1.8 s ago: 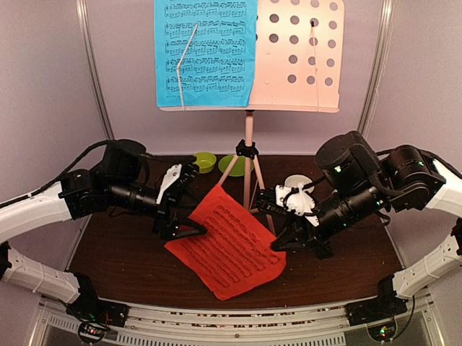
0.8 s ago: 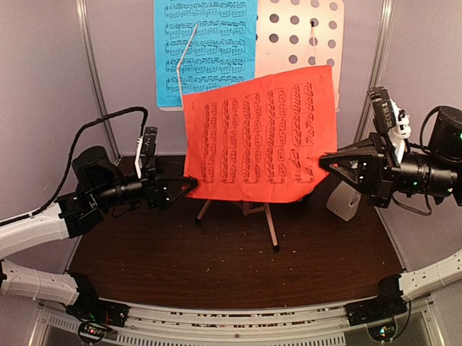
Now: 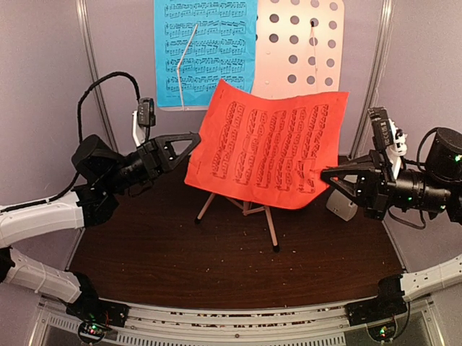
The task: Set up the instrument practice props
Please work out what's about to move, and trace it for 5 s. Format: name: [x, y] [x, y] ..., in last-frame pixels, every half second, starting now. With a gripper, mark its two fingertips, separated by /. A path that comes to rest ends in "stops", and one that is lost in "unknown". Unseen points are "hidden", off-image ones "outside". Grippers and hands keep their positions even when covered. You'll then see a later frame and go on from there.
red sheet music: [266, 148] [259, 158] [238, 179] [221, 196] [215, 216] [220, 225] [236, 199] [257, 162] [273, 147] [264, 86] [240, 48]
robot's left gripper: [199, 137]/[199, 137] [191, 143]/[191, 143] [185, 151]/[185, 152] [187, 173]/[187, 173] [186, 195]/[186, 196] [188, 190]/[188, 190] [161, 145]/[163, 173] [199, 145]/[199, 171] [233, 131]/[233, 131] [234, 31]/[234, 31] [209, 24]/[209, 24]
robot's right gripper: [322, 172]/[323, 172] [325, 176]/[326, 169] [301, 227]/[318, 203] [285, 224]/[305, 193] [255, 227]/[270, 185] [243, 210]/[245, 205] [268, 183]/[269, 182] [297, 148]/[297, 147] [322, 129]/[323, 125] [338, 58]/[349, 61] [313, 39]/[331, 44]

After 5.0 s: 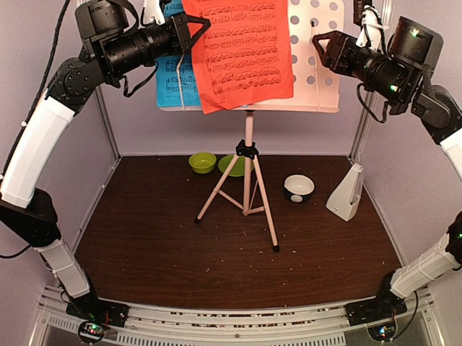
red sheet music: [240, 48] [240, 47] [248, 40] [267, 38] [291, 42] [298, 41] [301, 45] [302, 48] [298, 49] stops
robot's left gripper: [209, 24]/[209, 24] [207, 24]/[208, 24] [206, 12]/[207, 12] [239, 16]/[240, 16] [264, 21]/[264, 21] [268, 25]/[268, 26] [263, 27]/[267, 30] [260, 26]/[269, 33] [241, 11]/[261, 26] [213, 10]/[238, 27] [160, 47]/[185, 51]
robot's right gripper: [315, 38]/[332, 44] [309, 46]/[311, 47] [308, 46]/[309, 46] [308, 44]/[309, 45] [308, 46]/[309, 46] [307, 46]/[307, 46] [307, 46]/[308, 46] [307, 46]/[308, 47] [300, 51]/[309, 51] [302, 47]/[322, 51] [331, 51]/[357, 59]

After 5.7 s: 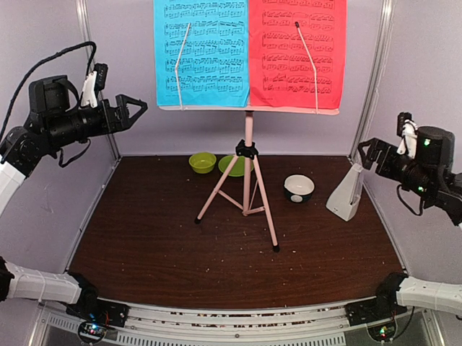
white metronome: [346, 195] [346, 195] [346, 195] [346, 195] [344, 198] [340, 202] [334, 202] [311, 224] [285, 244] [262, 242] [263, 244]
robot's left gripper: [124, 112]/[147, 106] [145, 131]/[164, 127] [153, 133]/[169, 131] [158, 136]/[173, 134] [159, 135]/[173, 133] [156, 138]/[171, 136] [160, 155]/[175, 158] [184, 212]/[195, 228] [207, 235]/[219, 260] [229, 239]/[239, 264] [238, 245]/[243, 261]
robot's right gripper: [359, 145]/[386, 155] [362, 164]/[386, 171] [345, 161]/[366, 159] [340, 173]/[358, 168] [340, 183]/[357, 178] [339, 186]/[352, 181] [339, 186]/[353, 184] [320, 211]/[331, 211] [293, 227]/[305, 225] [268, 224]/[281, 222] [265, 227]/[279, 224]

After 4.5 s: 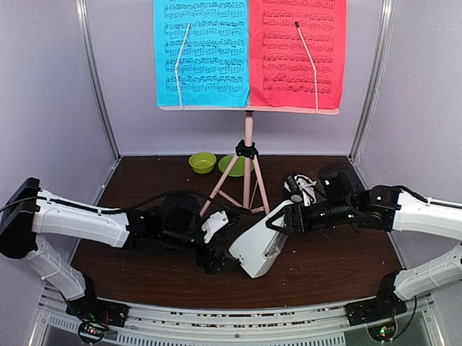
white metronome: [261, 242] [263, 244] [255, 242] [241, 238] [231, 245] [225, 256] [225, 257] [225, 257] [225, 257] [224, 257] [221, 255]
robot's left gripper: [230, 240]/[239, 264] [238, 245]/[242, 260] [221, 231]/[231, 252] [189, 206]/[208, 222] [172, 210]/[192, 223] [166, 214]/[185, 227] [163, 218]/[182, 232] [186, 224]/[213, 236] [209, 222]/[242, 227] [207, 238]/[234, 240] [209, 239]/[233, 245]
robot's right gripper: [267, 225]/[281, 222] [265, 227]/[280, 224] [255, 224]/[271, 221] [235, 219]/[257, 216] [222, 226]/[246, 224] [216, 238]/[241, 238] [213, 234]/[250, 241] [268, 219]/[298, 227] [280, 212]/[310, 219] [279, 216]/[306, 222] [259, 226]/[283, 232]

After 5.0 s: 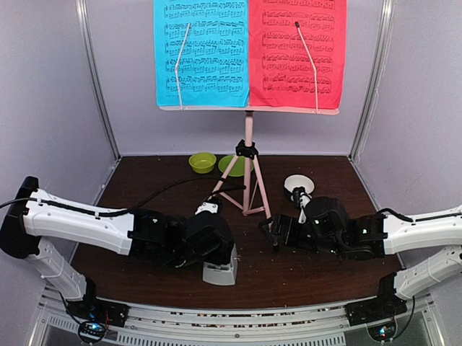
white metronome: [221, 255] [220, 249] [218, 227] [223, 221] [225, 220] [225, 217] [226, 217] [226, 221] [222, 224] [222, 245] [236, 251]
robot's left gripper: [208, 239]/[233, 245] [207, 238]/[229, 245] [203, 207]/[223, 221] [208, 198]/[228, 213] [211, 195]/[231, 211] [211, 192]/[231, 206] [212, 195]/[231, 210] [202, 207]/[218, 223] [205, 200]/[225, 210] [210, 221]/[229, 230] [228, 228]/[245, 239]
robot's right gripper: [260, 226]/[284, 231] [259, 232]/[280, 237] [253, 236]/[267, 234] [248, 230]/[256, 229] [241, 232]/[248, 232] [242, 232]/[244, 233] [247, 232]/[247, 232] [248, 229]/[248, 229] [247, 235]/[255, 241] [264, 233]/[279, 240] [264, 227]/[283, 232]

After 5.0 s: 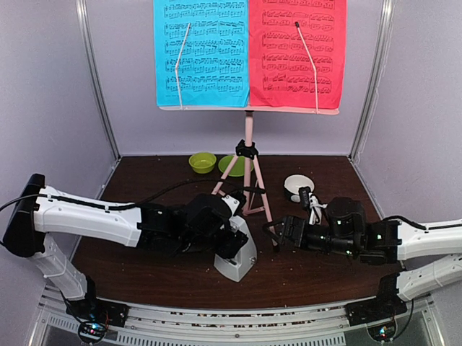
white metronome: [236, 251] [232, 252] [232, 252] [232, 253] [231, 254] [228, 258] [225, 260] [235, 255] stops
robot's left gripper: [228, 228]/[245, 239] [216, 219]/[237, 233] [214, 221]/[234, 235] [222, 224]/[235, 235] [222, 227]/[232, 238] [218, 230]/[228, 242] [215, 233]/[224, 245] [229, 225]/[239, 237] [231, 224]/[241, 236] [224, 219]/[238, 236] [222, 218]/[237, 235]
robot's right gripper: [264, 227]/[283, 232] [251, 215]/[274, 220] [234, 216]/[255, 221] [230, 220]/[246, 224] [229, 223]/[243, 225] [229, 228]/[241, 229] [228, 229]/[242, 230] [248, 224]/[266, 223] [248, 224]/[267, 224] [242, 225]/[261, 226] [235, 218]/[254, 219]

